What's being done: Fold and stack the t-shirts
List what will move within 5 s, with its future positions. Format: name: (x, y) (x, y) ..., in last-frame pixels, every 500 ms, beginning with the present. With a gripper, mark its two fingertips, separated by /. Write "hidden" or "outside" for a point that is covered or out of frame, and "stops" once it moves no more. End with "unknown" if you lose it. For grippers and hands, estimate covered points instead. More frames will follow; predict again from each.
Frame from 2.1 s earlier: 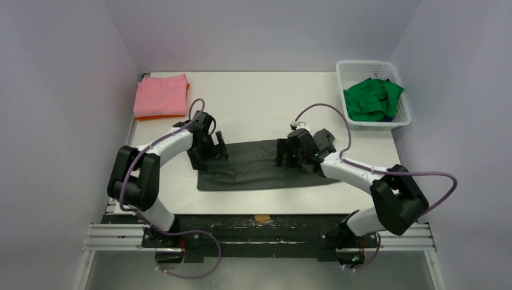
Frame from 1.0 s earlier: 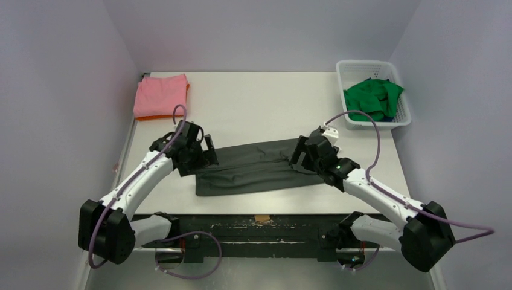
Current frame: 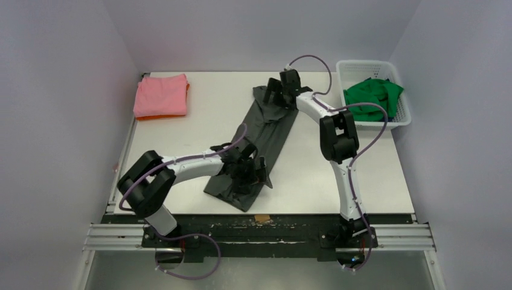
dark grey t-shirt: (255, 148) (252, 148) (252, 148) (252, 148) (252, 148) (252, 148) (252, 150) (251, 150) (251, 139) (251, 132) (252, 130)
robot's left gripper: (251, 194)/(271, 187) (272, 196)/(293, 190) (243, 190)/(265, 187) (214, 214)/(229, 210) (221, 218)/(233, 215) (224, 206)/(235, 203) (236, 206)/(236, 206) (232, 204)/(232, 204) (236, 163)/(236, 163) (234, 142)/(234, 142) (223, 130)/(240, 123)
robot's right gripper: (263, 101)/(280, 107) (234, 97)/(250, 100) (244, 82)/(263, 85) (271, 177)/(287, 178) (265, 200)/(277, 201) (266, 203)/(274, 203) (273, 207)/(273, 207) (272, 206)/(272, 206) (269, 165)/(269, 165) (270, 139)/(270, 139) (263, 122)/(278, 126)

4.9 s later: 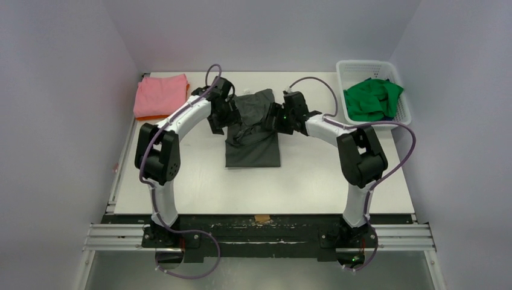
dark grey t-shirt: (252, 130) (252, 130) (252, 129) (251, 124) (251, 123) (251, 123) (251, 123) (251, 124) (253, 150) (255, 159) (254, 152)
robot's left gripper: (225, 133)/(239, 127) (209, 153)/(229, 144) (204, 176)/(224, 166) (205, 176)/(225, 166) (207, 176)/(226, 167) (227, 162)/(232, 159) (234, 161)/(234, 161) (233, 161)/(233, 161) (229, 187)/(229, 187) (226, 180)/(226, 180) (224, 142)/(224, 142)
robot's right gripper: (263, 126)/(275, 129) (249, 144)/(265, 140) (240, 145)/(255, 140) (237, 122)/(254, 118) (252, 101)/(269, 101) (268, 141)/(283, 142) (269, 148)/(282, 150) (275, 154)/(275, 154) (277, 178)/(277, 178) (282, 177)/(282, 177) (280, 134)/(280, 134)

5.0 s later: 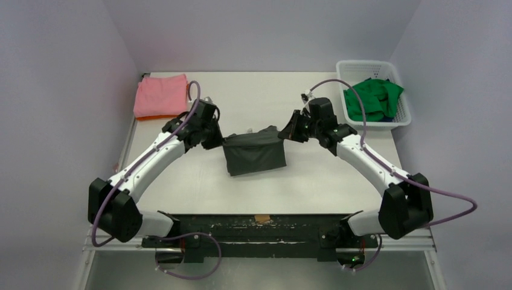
dark grey t-shirt: (254, 151) (254, 143) (254, 143) (255, 143) (256, 144) (256, 144) (255, 144) (243, 135) (206, 108) (181, 88) (174, 88)
robot's left gripper: (224, 143)/(224, 143) (223, 130)/(223, 130) (217, 125)/(236, 116) (235, 155)/(253, 147) (230, 157)/(248, 149) (218, 155)/(237, 146) (235, 148)/(243, 145) (230, 133)/(230, 133) (193, 96)/(193, 96) (171, 67)/(171, 67) (160, 71)/(160, 71)
robot's right gripper: (280, 134)/(280, 134) (274, 120)/(274, 120) (269, 110)/(284, 115) (262, 150)/(272, 155) (267, 150)/(279, 154) (292, 134)/(309, 138) (296, 137)/(314, 142) (299, 136)/(317, 141) (300, 137)/(319, 143) (297, 142)/(317, 147) (298, 141)/(317, 147)

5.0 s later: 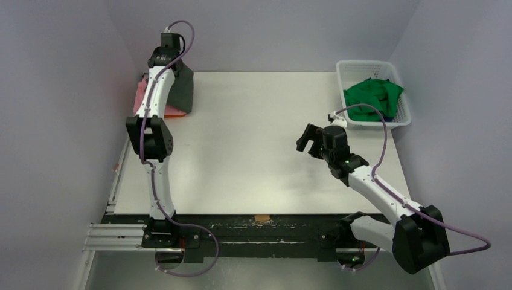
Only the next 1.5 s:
robot's left gripper: (158, 73)/(159, 73) (147, 88)/(147, 88) (129, 83)/(150, 83) (168, 97)/(191, 88)
robot's right gripper: (298, 141)/(317, 147) (298, 143)/(318, 148) (300, 141)/(321, 146) (312, 141)/(332, 148)

